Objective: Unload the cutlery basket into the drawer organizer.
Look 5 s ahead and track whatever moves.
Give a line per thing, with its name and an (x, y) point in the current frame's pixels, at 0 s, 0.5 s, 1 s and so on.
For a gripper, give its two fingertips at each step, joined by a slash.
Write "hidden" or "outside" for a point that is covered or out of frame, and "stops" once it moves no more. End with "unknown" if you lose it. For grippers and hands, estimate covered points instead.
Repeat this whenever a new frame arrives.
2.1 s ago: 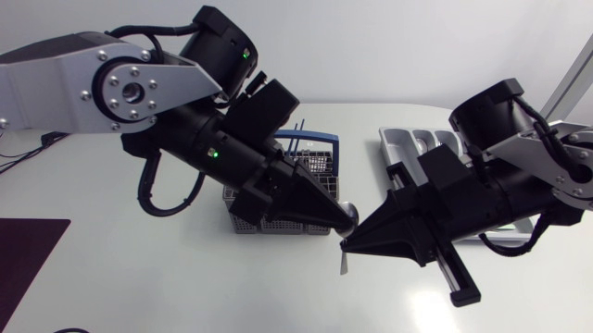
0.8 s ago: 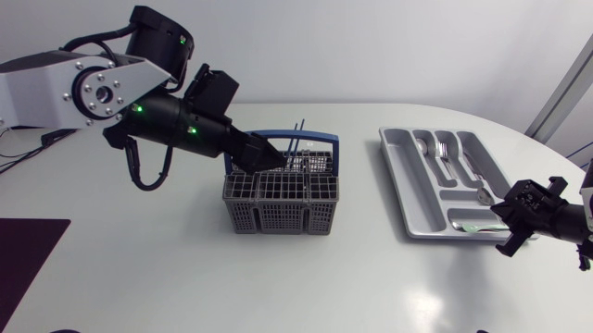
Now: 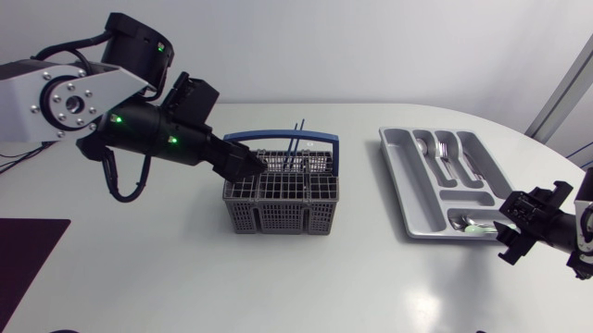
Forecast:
gray cutlery basket with blue handle: (281, 188) (281, 188) (281, 188) (279, 190) (278, 192) (287, 201) stops
blue chopstick: (293, 158) (293, 158) (293, 158) (297, 165) (302, 171) (320, 195) (321, 196) (321, 196) (321, 195) (324, 187) (340, 159)
blue chopstick: (286, 160) (286, 160) (286, 160) (291, 165) (296, 170) (314, 188) stops
robot's left gripper: (237, 162)/(265, 177) (213, 183)/(241, 199) (213, 219)/(225, 228) (228, 227)/(230, 229) (225, 198)/(227, 199) (247, 174)/(249, 176) (238, 164)/(240, 165) (236, 163)/(237, 165) (239, 178)/(241, 181) (237, 177)/(239, 180) (241, 180)/(243, 182)
robot's right gripper: (492, 226)/(508, 206) (434, 196)/(458, 169) (363, 163)/(370, 157) (330, 150)/(331, 150) (323, 179)/(323, 179) (298, 221)/(298, 221) (339, 190)/(349, 175) (327, 200)/(340, 178) (315, 191)/(323, 177) (318, 186)/(319, 184) (335, 159)/(335, 158)

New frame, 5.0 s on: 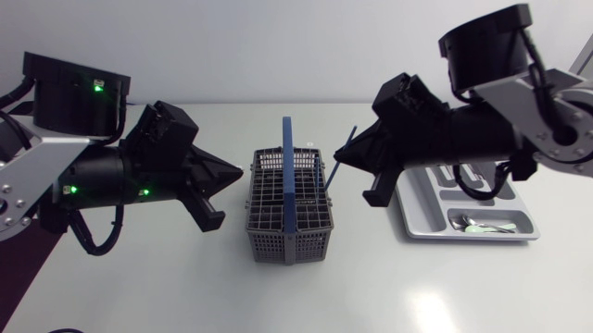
blue chopstick: (340, 159) (403, 163) (426, 176) (423, 190) (417, 200) (414, 203) stops
blue chopstick: (317, 189) (317, 189) (317, 189) (317, 189) (317, 189) (317, 189) (316, 190) (316, 191) (317, 181) (328, 157) (401, 151)
robot's left gripper: (241, 180)/(243, 182) (244, 186)/(246, 188) (245, 187)/(247, 189) (245, 189)/(247, 192) (245, 191)/(247, 194) (243, 200)/(245, 202) (241, 200)/(243, 202) (238, 201)/(240, 203) (238, 201)/(240, 203) (240, 204)/(242, 207) (241, 206)/(242, 208)
robot's right gripper: (335, 159)/(335, 158) (414, 139)/(415, 139) (423, 178)/(424, 178) (415, 186)/(415, 186) (409, 183)/(416, 181) (366, 161)/(383, 142) (322, 191)/(335, 163) (311, 192)/(319, 175) (314, 183)/(314, 182) (324, 159)/(325, 158) (397, 154)/(398, 154)

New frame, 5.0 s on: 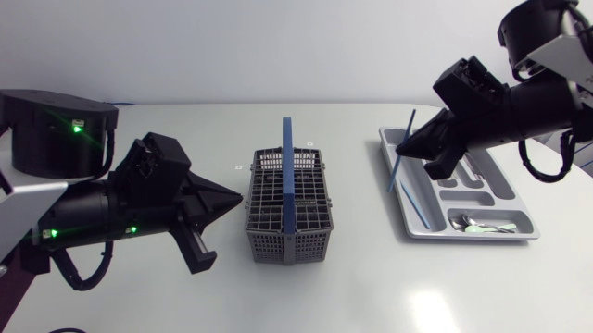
gray cutlery basket with blue handle: (289, 202) (289, 202) (289, 202) (289, 202) (289, 202) (289, 202) (289, 202) (289, 203) (289, 204) (286, 195) (284, 187)
blue chopstick: (401, 151) (429, 173) (421, 188) (418, 194) stops
robot's left gripper: (241, 206)/(242, 208) (241, 206)/(243, 208) (241, 206)/(243, 208) (240, 211)/(242, 214) (252, 252)/(253, 255) (262, 264)/(263, 267) (259, 253)/(260, 255) (240, 225)/(242, 227) (225, 190)/(227, 191) (228, 173)/(230, 174) (232, 160)/(233, 162)
robot's right gripper: (397, 154)/(398, 154) (426, 171)/(427, 171) (413, 178)/(413, 178) (407, 179)/(414, 180) (366, 146)/(379, 142) (321, 138)/(322, 138) (313, 154)/(313, 154) (339, 177)/(339, 177) (347, 201)/(347, 201) (340, 201)/(340, 201) (340, 195)/(340, 195)

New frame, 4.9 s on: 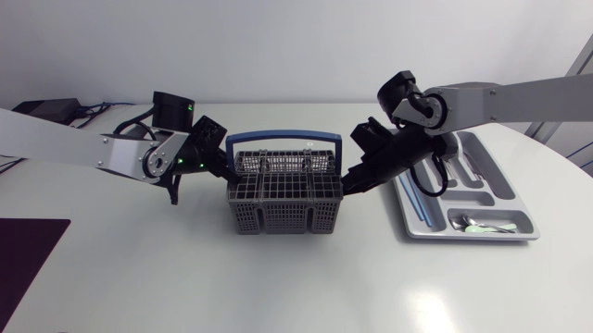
robot's left gripper: (232, 162)/(233, 163) (229, 159)/(230, 160) (213, 153)/(215, 154) (208, 163)/(209, 164) (202, 159)/(204, 160) (178, 149)/(182, 151) (112, 128)/(155, 148) (71, 143)/(127, 162) (71, 181)/(127, 192) (81, 208)/(132, 212) (80, 208)/(131, 211)
robot's right gripper: (340, 195)/(340, 195) (340, 193)/(340, 193) (345, 191)/(345, 191) (338, 193)/(338, 193) (366, 177)/(366, 177) (392, 161)/(417, 149) (421, 157)/(462, 140) (460, 150)/(513, 132) (486, 157)/(548, 139) (489, 176)/(554, 164) (472, 199)/(529, 196)

